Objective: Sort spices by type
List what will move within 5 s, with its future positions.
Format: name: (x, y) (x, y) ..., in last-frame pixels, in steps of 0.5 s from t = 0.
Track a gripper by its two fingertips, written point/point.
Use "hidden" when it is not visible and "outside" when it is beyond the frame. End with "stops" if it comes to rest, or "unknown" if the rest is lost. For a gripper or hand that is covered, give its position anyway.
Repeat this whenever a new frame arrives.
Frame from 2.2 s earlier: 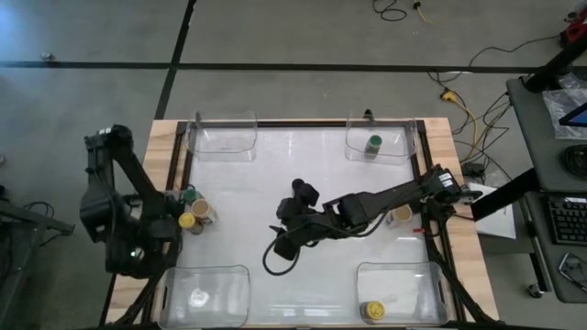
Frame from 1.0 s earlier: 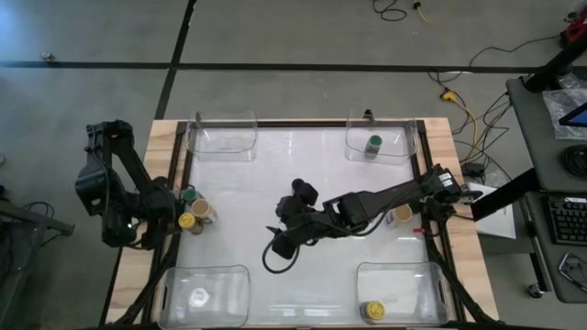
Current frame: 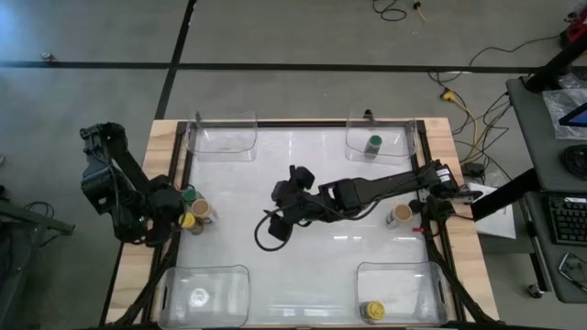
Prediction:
yellow-lidded spice jar: (191, 224) (191, 224) (191, 224) (191, 224) hidden hidden hidden hidden hidden (218, 235) (245, 229)
robot's left gripper: (182, 205)/(183, 229) (182, 208)/(180, 233) (179, 209)/(180, 232) (181, 209)/(188, 229) (184, 209)/(195, 227) (183, 212)/(195, 229) (184, 215)/(197, 232) (196, 225)/(207, 241) (192, 228)/(204, 242) (201, 230)/(208, 240) (239, 222)/(244, 234)
robot's right gripper: (265, 210)/(276, 188) (265, 209)/(276, 188) (266, 214)/(276, 192) (266, 211)/(276, 190) (266, 211)/(276, 189) (266, 211)/(276, 190) (265, 217)/(275, 195) (266, 218)/(275, 196) (266, 218)/(276, 196) (266, 216)/(275, 194) (286, 207)/(295, 185)

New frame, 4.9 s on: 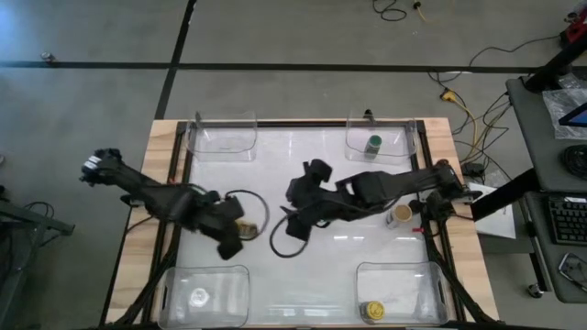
yellow-lidded spice jar: (245, 229) hidden hidden hidden hidden hidden (274, 243) stops
robot's left gripper: (234, 222)/(239, 234) (258, 227)/(263, 240) (267, 234)/(271, 247) (269, 233)/(273, 248) (270, 232)/(275, 250) (267, 225)/(269, 247) (245, 211)/(248, 234) (223, 218)/(229, 239) (232, 218)/(238, 238) stops
robot's right gripper: (283, 207)/(291, 184) (317, 224)/(322, 201) (330, 233)/(334, 210) (323, 237)/(326, 211) (324, 238)/(326, 212) (327, 245)/(329, 217) (302, 258)/(302, 233) (274, 256)/(274, 229) (273, 253)/(275, 227) (273, 249)/(275, 225) (269, 247)/(272, 225)

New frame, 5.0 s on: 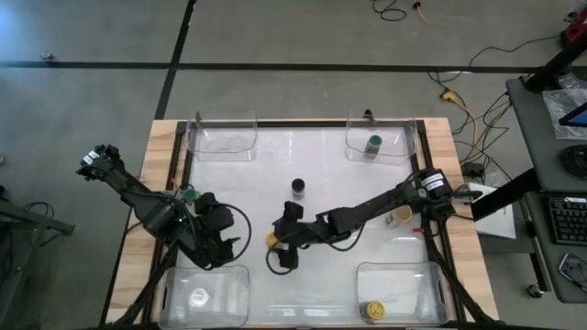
yellow-lidded spice jar: (274, 243) (274, 243) (274, 242) (284, 243) (308, 250) (336, 261) (365, 273) (394, 286) (397, 296) (393, 302) (393, 305)
robot's left gripper: (233, 217)/(240, 237) (234, 213)/(241, 234) (234, 211)/(242, 231) (234, 211)/(242, 231) (236, 209)/(248, 226) (258, 203)/(268, 220) (263, 212)/(274, 228) (270, 205)/(283, 220) stops
robot's right gripper: (269, 247)/(272, 225) (269, 248)/(273, 227) (270, 246)/(272, 230) (268, 243)/(270, 229) (299, 252)/(298, 235) (343, 277)/(339, 259) (382, 300)/(379, 281) (399, 296)/(399, 279) (397, 309)/(397, 293) (394, 314)/(394, 298) (393, 315)/(393, 299)

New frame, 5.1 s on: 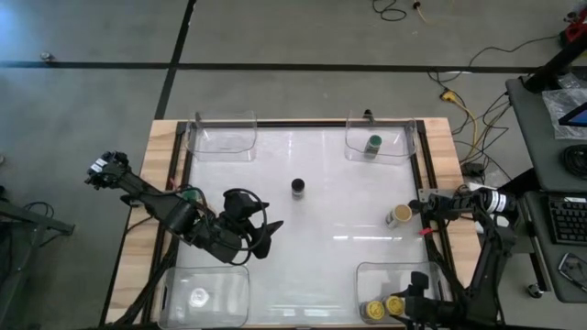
robot's left gripper: (270, 205)/(283, 221) (271, 207)/(284, 223) (271, 207)/(284, 223) (271, 206)/(284, 223) (272, 207)/(284, 223) (272, 207)/(284, 223) (272, 208)/(284, 225) (272, 219)/(282, 237) (268, 228)/(274, 251) (265, 186)/(277, 207) (276, 175)/(279, 198)
robot's right gripper: (392, 316)/(393, 299) (391, 319)/(392, 302) (391, 320)/(392, 301) (393, 327)/(393, 306) (393, 328)/(393, 305) (394, 327)/(394, 302) (394, 307)/(396, 281) (386, 247)/(399, 230) (389, 221)/(409, 216) (395, 217)/(417, 219) (387, 213)/(409, 219)

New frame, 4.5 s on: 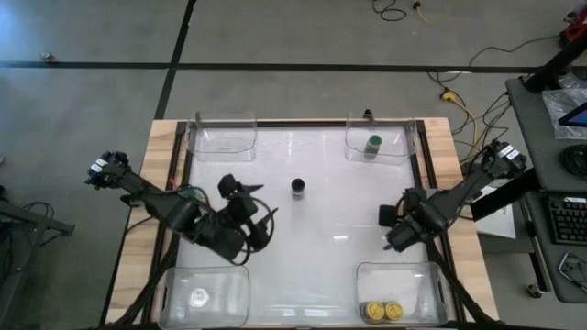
robot's left gripper: (265, 186)/(277, 207) (276, 175)/(279, 198) (262, 164)/(265, 187) (249, 164)/(254, 187) (248, 165)/(252, 187) (247, 166)/(252, 187) (233, 170)/(240, 190) (223, 170)/(232, 188) (224, 166)/(234, 183) (227, 167)/(239, 183) (232, 168)/(243, 184)
robot's right gripper: (395, 217)/(417, 219) (387, 213)/(409, 219) (392, 211)/(415, 218) (392, 211)/(413, 219) (391, 210)/(407, 217) (360, 195)/(376, 198) (324, 156)/(338, 150) (288, 145)/(298, 134) (289, 152)/(294, 140) (283, 168)/(286, 154) (282, 172)/(285, 155)

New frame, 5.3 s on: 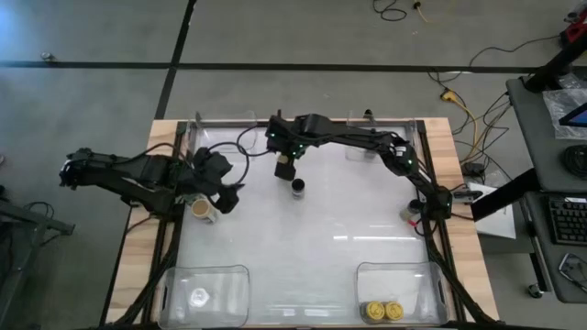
tan-lidded spice jar: (285, 165) (285, 166) (285, 167) (285, 167) (285, 167) (272, 162) (260, 158) (234, 140) (240, 140) (243, 143) (244, 145)
robot's left gripper: (233, 167)/(244, 184) (255, 158)/(262, 175) (283, 150)/(285, 171) (288, 151)/(289, 170) (289, 154)/(289, 173) (287, 159)/(288, 172) (261, 149)/(261, 164) (230, 122)/(234, 136) (239, 131)/(242, 144) (245, 136)/(247, 148) (245, 135)/(248, 151)
robot's right gripper: (280, 169)/(285, 151) (283, 163)/(291, 144) (301, 174)/(314, 153) (308, 183)/(323, 163) (308, 183)/(323, 163) (308, 182)/(323, 163) (309, 178)/(323, 161) (304, 171)/(317, 157) (304, 179)/(316, 167) (305, 184)/(316, 171) (304, 185)/(317, 170)

